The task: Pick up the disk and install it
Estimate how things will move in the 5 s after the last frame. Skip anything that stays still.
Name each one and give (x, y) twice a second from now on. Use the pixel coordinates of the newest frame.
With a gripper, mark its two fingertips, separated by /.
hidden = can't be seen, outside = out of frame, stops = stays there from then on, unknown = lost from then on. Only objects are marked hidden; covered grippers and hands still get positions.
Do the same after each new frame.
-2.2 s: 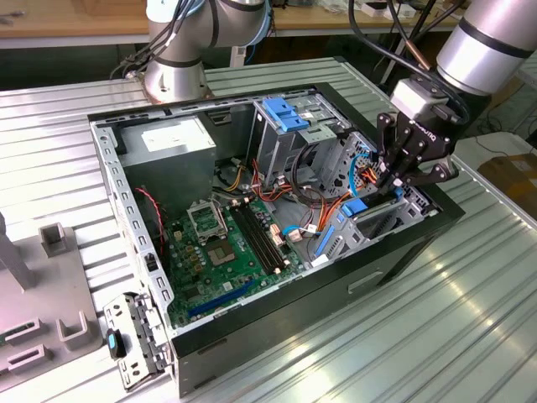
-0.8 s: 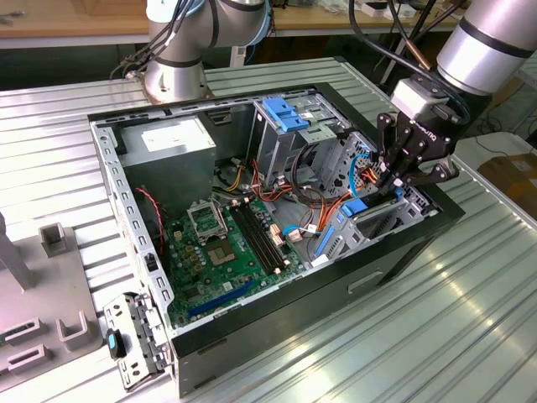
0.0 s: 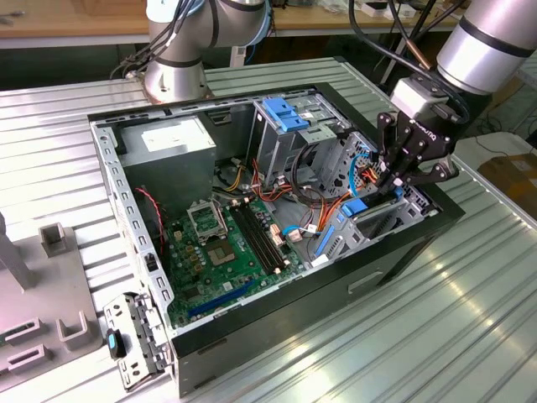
gripper: (384, 183)/(387, 187) (384, 183)/(387, 187) (383, 185)/(386, 188) (381, 186)/(384, 190) (381, 187)/(384, 190) (382, 182)/(388, 188) (386, 182)/(387, 183) (387, 182)/(387, 182) (387, 181)/(387, 182) (387, 181)/(387, 181) (391, 176)/(391, 176)

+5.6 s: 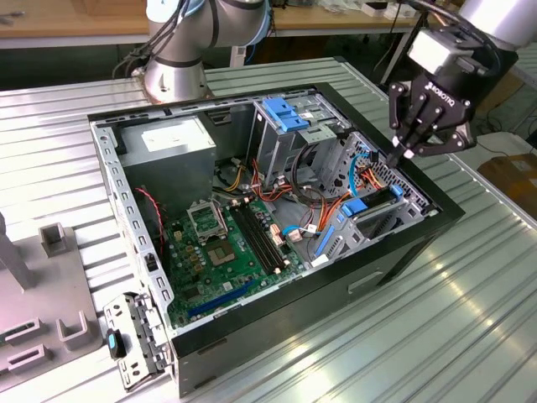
gripper: (392, 159)/(392, 159) (384, 152)/(384, 152) (376, 141)/(378, 144) (370, 141)/(383, 151) (371, 143)/(384, 153) (371, 143)/(382, 154) (373, 148)/(384, 158) (379, 154)/(380, 154) (380, 154)/(380, 154) (379, 157)/(385, 162) (379, 162)/(383, 165)

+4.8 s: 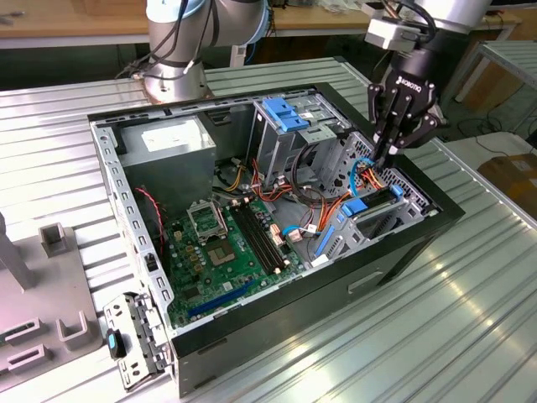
gripper: (378, 160)/(384, 165) (380, 163)/(383, 166) (381, 168)/(383, 170) (383, 172)/(386, 174) (380, 172)/(382, 175) (377, 172)/(379, 174) (381, 176)/(383, 179) (381, 178)/(384, 181) (379, 184)/(382, 187) stops

